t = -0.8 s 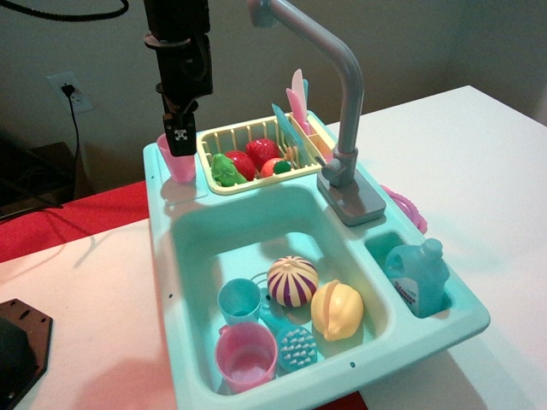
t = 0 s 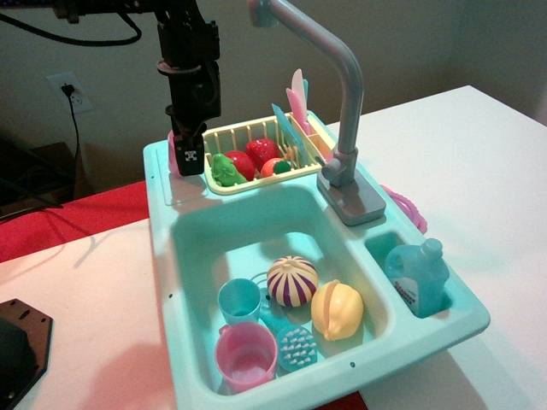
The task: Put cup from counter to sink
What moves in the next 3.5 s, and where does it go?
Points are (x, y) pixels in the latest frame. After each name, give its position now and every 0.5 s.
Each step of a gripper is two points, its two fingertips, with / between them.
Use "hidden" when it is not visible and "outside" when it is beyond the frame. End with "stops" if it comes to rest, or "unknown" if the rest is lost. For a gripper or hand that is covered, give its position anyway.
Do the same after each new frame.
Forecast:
pink plastic tumbler: (185, 153) (188, 155) (191, 158) (213, 163) (247, 169) (259, 209) (251, 229) (244, 237)
black robot gripper: (191, 174)/(185, 143) (193, 175)/(188, 147) (195, 175)/(190, 152) (216, 180)/(211, 158) (250, 188)/(244, 166) (264, 236)/(258, 212) (257, 258)/(252, 231) (250, 255)/(244, 226)

